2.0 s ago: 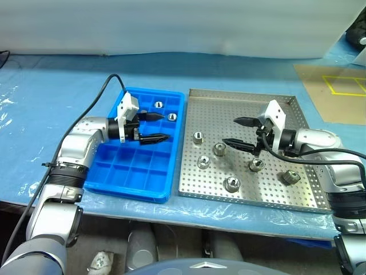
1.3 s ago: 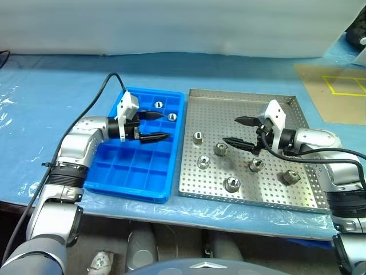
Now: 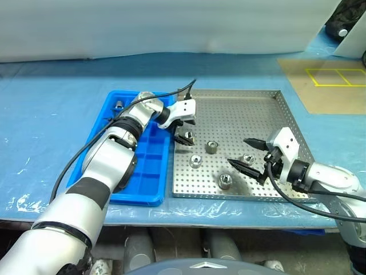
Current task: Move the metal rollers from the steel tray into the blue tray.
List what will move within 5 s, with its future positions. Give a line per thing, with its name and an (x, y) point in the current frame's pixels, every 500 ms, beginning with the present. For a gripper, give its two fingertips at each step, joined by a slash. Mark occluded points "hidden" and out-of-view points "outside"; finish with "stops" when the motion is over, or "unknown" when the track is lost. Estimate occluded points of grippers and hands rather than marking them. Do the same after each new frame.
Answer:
metal roller: (189, 137) (186, 137) (184, 137) (183, 134) (186, 126) (160, 132) (134, 137) (112, 142) (112, 147) (115, 150) (115, 150)
metal roller: (196, 162) (193, 161) (191, 161) (191, 161) (192, 161) (198, 162) (204, 163) (209, 163) stops
metal roller: (212, 147) (208, 147) (206, 147) (206, 147) (208, 147) (215, 148) (221, 150) (227, 151) stops
metal roller: (248, 160) (244, 159) (242, 158) (242, 158) (244, 159) (251, 162) (258, 166) (263, 169) stops
metal roller: (225, 182) (222, 180) (221, 180) (220, 180) (221, 180) (227, 183) (233, 186) (237, 188) stops
left gripper: (195, 124)/(194, 144) (189, 131)/(186, 148) (186, 132)/(184, 146) (187, 129)/(185, 142) (193, 123)/(191, 134) (166, 127)/(166, 138) (138, 132)/(141, 142) (115, 135)/(120, 145) (111, 137)/(118, 149) (125, 116)/(133, 135) (150, 88)/(158, 108)
right gripper: (243, 140)/(227, 159) (246, 143)/(228, 161) (246, 140)/(229, 158) (245, 136)/(227, 154) (240, 131)/(222, 149) (223, 126)/(210, 145) (206, 121)/(198, 142) (193, 117)/(188, 139) (194, 117)/(189, 140) (201, 117)/(194, 139) (213, 116)/(204, 137)

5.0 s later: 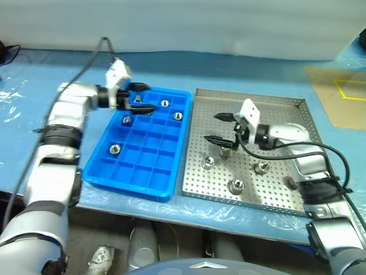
metal roller: (115, 150) hidden hidden (95, 162) hidden (94, 164) hidden hidden (113, 151) stops
metal roller: (208, 163) (198, 161) (195, 161) (193, 161) (193, 161) (192, 149) (183, 127) (148, 126) (123, 127) (131, 136) (134, 137)
metal roller: (225, 151) (213, 147) (210, 147) (208, 147) (207, 147) (207, 147) (209, 148) (218, 150) (225, 151) (223, 150) (222, 147)
metal roller: (262, 168) (249, 162) (246, 159) (244, 158) (243, 158) (243, 159) (245, 161) (254, 164) (260, 167) (258, 166) (257, 164)
metal roller: (293, 183) (284, 171) hidden hidden hidden hidden (278, 170) (286, 177) (292, 182) (290, 179) (290, 177)
metal roller: (236, 187) (227, 182) (224, 181) (222, 181) (222, 181) (222, 181) (224, 182) (230, 185) (235, 186) (234, 185) (233, 183)
left gripper: (150, 88)/(158, 108) (192, 122)/(190, 144) (203, 142)/(197, 162) (201, 153)/(192, 173) (199, 155)/(192, 172) (197, 145)/(194, 159) (188, 123)/(188, 135) (152, 121)/(155, 133) (126, 121)/(129, 132) (134, 129)/(138, 139) (145, 119)/(149, 132)
right gripper: (213, 116)/(204, 137) (239, 125)/(225, 146) (231, 131)/(218, 154) (236, 131)/(221, 154) (239, 129)/(222, 151) (238, 125)/(221, 147) (230, 122)/(215, 144) (212, 118)/(202, 142) (197, 116)/(190, 140) (200, 118)/(193, 142) (204, 117)/(196, 142)

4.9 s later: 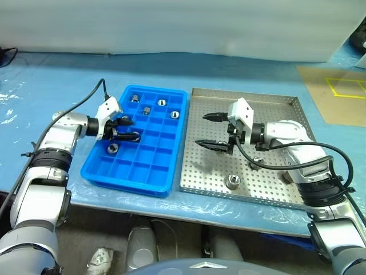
metal roller: (113, 148) hidden (98, 160) (93, 163) (93, 163) (93, 163) hidden (104, 157) (114, 150) (113, 150) (111, 151)
metal roller: (135, 137) (130, 140) hidden (116, 146) (116, 146) (116, 146) hidden (126, 142) (137, 136) (136, 137) (134, 137)
metal roller: (222, 147) (219, 149) (210, 147) (206, 146) (206, 146) (203, 140) (191, 115) (122, 100) (102, 166) (110, 165) (117, 164)
metal roller: (257, 163) (256, 165) (248, 160) (241, 157) (241, 157) (241, 157) (241, 157) (252, 163) (261, 168) (260, 167) (258, 166)
metal roller: (289, 176) (290, 178) (279, 171) hidden hidden hidden hidden (285, 175) hidden hidden hidden
metal roller: (233, 182) (232, 185) (225, 181) (221, 179) (221, 179) (221, 179) (220, 179) (229, 184) (237, 187) (235, 186) (233, 185)
left gripper: (135, 123)/(140, 136) (184, 101)/(186, 116) (217, 127)/(219, 144) (213, 133)/(216, 149) (208, 139)/(210, 156) (205, 133)/(207, 147) (195, 111)/(196, 121) (124, 94)/(128, 105) (105, 159)/(109, 172) (113, 158)/(117, 171) (119, 158)/(122, 171)
right gripper: (202, 117)/(194, 142) (212, 117)/(202, 142) (241, 127)/(224, 148) (249, 131)/(230, 151) (250, 131)/(231, 151) (246, 130)/(229, 151) (238, 125)/(222, 147) (206, 116)/(197, 140) (186, 120)/(182, 144) (185, 120)/(182, 147) (184, 121)/(182, 148)

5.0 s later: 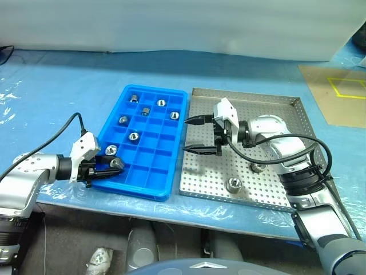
metal roller: (111, 151) (112, 151) (113, 151) hidden hidden hidden (101, 158) (109, 153) (113, 151) stops
metal roller: (134, 137) (134, 137) (135, 137) hidden hidden hidden (125, 143) (132, 139) (135, 137) stops
metal roller: (117, 164) (120, 176) (122, 172) hidden hidden hidden (114, 180) (120, 175) (122, 172) stops
metal roller: (258, 166) (257, 166) (259, 166) (252, 162) (249, 160) (250, 156) (220, 136) (182, 133) (171, 139) (168, 145) (165, 145)
metal roller: hidden hidden (293, 179) hidden hidden hidden hidden (296, 156) (296, 156) (296, 156) hidden
metal roller: (233, 185) (233, 184) (234, 185) (228, 182) (226, 181) (225, 181) (227, 183) (234, 187) (235, 186) (235, 186) (232, 185)
left gripper: (119, 158)/(122, 171) (119, 154)/(124, 173) (132, 80)/(140, 95) (181, 116)/(182, 134) (200, 133)/(198, 154) (198, 133)/(197, 154) (163, 94)/(166, 113) (126, 102)/(133, 118) (121, 110)/(129, 126) (131, 106)/(140, 122) (173, 94)/(178, 114)
right gripper: (184, 121)/(182, 148) (185, 120)/(183, 147) (212, 119)/(205, 143) (238, 136)/(226, 155) (251, 148)/(239, 162) (252, 151)/(243, 161) (221, 131)/(213, 141) (182, 127)/(177, 139) (171, 126)/(167, 141) (179, 124)/(174, 140) (225, 123)/(215, 136)

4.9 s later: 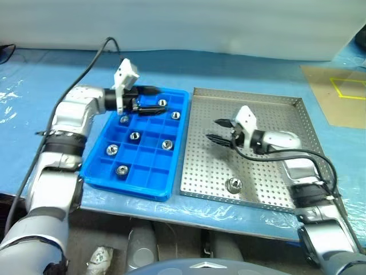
metal roller: (112, 150) hidden hidden hidden hidden (104, 157) (110, 151) stops
metal roller: (135, 137) hidden hidden hidden (117, 145) (124, 142) (133, 137) stops
metal roller: (122, 172) hidden hidden hidden (107, 183) (113, 180) (121, 173) stops
metal roller: (167, 145) (156, 146) (156, 146) (157, 146) (155, 147) (161, 147) (168, 143) hidden (169, 143) stops
metal roller: hidden (277, 145) (276, 144) (276, 144) (261, 138) (212, 119) (166, 125) (154, 133) (154, 110) (156, 120) (156, 123)
metal roller: (234, 186) (224, 180) (224, 180) (224, 180) (222, 180) (228, 185) (232, 185) hidden (233, 185) hidden hidden
left gripper: (161, 91)/(168, 109) (222, 108)/(222, 131) (218, 111)/(217, 133) (214, 112)/(213, 134) (196, 97)/(198, 118) (142, 87)/(148, 105) (116, 110)/(125, 127) (107, 117)/(118, 134) (113, 116)/(124, 133) stops
right gripper: (214, 121)/(206, 135) (269, 131)/(253, 140) (271, 133)/(257, 137) (273, 135)/(261, 138) (257, 129)/(246, 133) (203, 108)/(196, 117) (153, 116)/(150, 129) (143, 124)/(140, 137) (145, 100)/(138, 112) (147, 111)/(141, 121) (145, 109)/(138, 122)

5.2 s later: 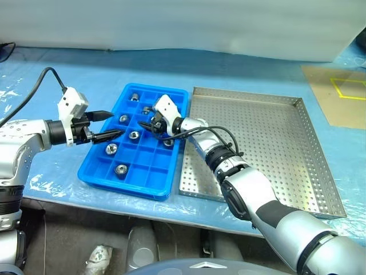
metal roller: (111, 150) (112, 150) (110, 151) hidden hidden hidden (97, 160) (104, 156) (113, 149) (118, 147) (118, 147)
metal roller: (134, 136) (134, 136) (131, 138) (125, 141) (120, 143) (120, 143) (119, 144) (127, 141) (136, 136) (140, 135) (140, 135)
metal roller: (121, 171) (121, 171) (118, 174) (113, 178) (109, 181) (109, 181) (109, 181) (114, 178) (122, 171) (126, 168) (126, 168)
metal roller: (168, 143) (169, 143) (165, 144) (160, 145) (154, 147) (155, 147) (155, 147) (162, 146) (170, 144) hidden hidden
metal roller: (156, 124) (157, 125) (156, 126) hidden hidden hidden (141, 129) (149, 128) (158, 125) hidden hidden
metal roller: hidden hidden (231, 185) (227, 183) (222, 180) (222, 169) (220, 154) (168, 140) (144, 150) (142, 154) (150, 155)
left gripper: (114, 115)/(125, 131) (136, 101)/(144, 120) (169, 98)/(173, 118) (179, 115)/(180, 136) (189, 133)/(187, 154) (180, 119)/(181, 139) (170, 100)/(175, 119) (124, 107)/(130, 123) (110, 147)/(117, 169) (103, 147)/(113, 167) (106, 142)/(116, 162)
right gripper: (144, 108)/(137, 123) (175, 96)/(164, 111) (210, 99)/(199, 117) (220, 133)/(209, 151) (229, 167)/(220, 186) (225, 158)/(218, 174) (220, 148)/(214, 159) (166, 133)/(162, 149) (142, 142)/(138, 158) (140, 145)/(136, 162) (140, 140)/(142, 164)

